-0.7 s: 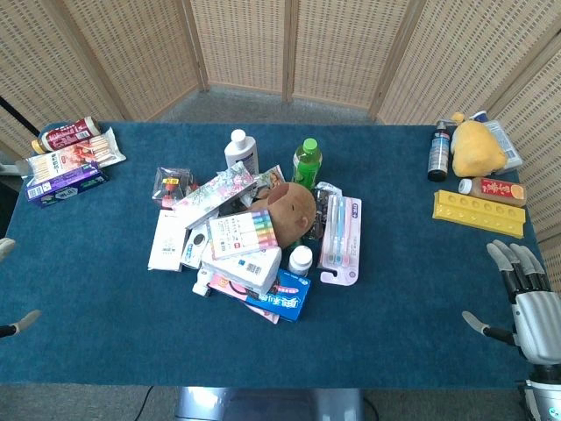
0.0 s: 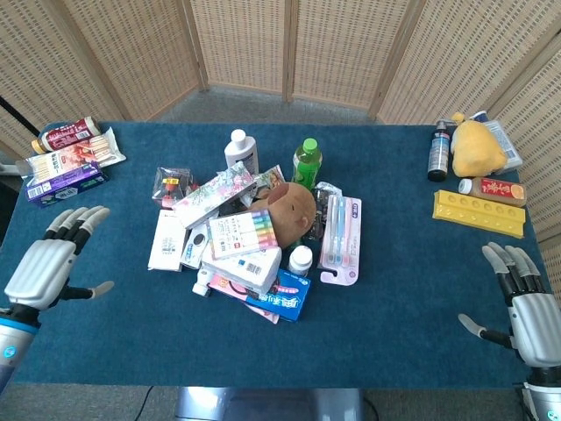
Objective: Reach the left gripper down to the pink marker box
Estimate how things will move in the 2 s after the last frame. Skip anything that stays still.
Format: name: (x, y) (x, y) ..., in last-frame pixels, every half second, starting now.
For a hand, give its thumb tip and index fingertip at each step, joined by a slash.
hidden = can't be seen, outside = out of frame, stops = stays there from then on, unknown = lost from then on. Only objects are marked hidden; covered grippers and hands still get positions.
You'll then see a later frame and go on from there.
left robot hand: (113, 283)/(109, 210) (181, 260)/(191, 189) (242, 262)/(252, 196) (251, 261)/(259, 199) (252, 261)/(260, 205)
right robot hand: (458, 315)/(483, 246) (449, 322)/(467, 253) (456, 319)/(481, 249) (462, 317)/(489, 246) (465, 316)/(494, 246)

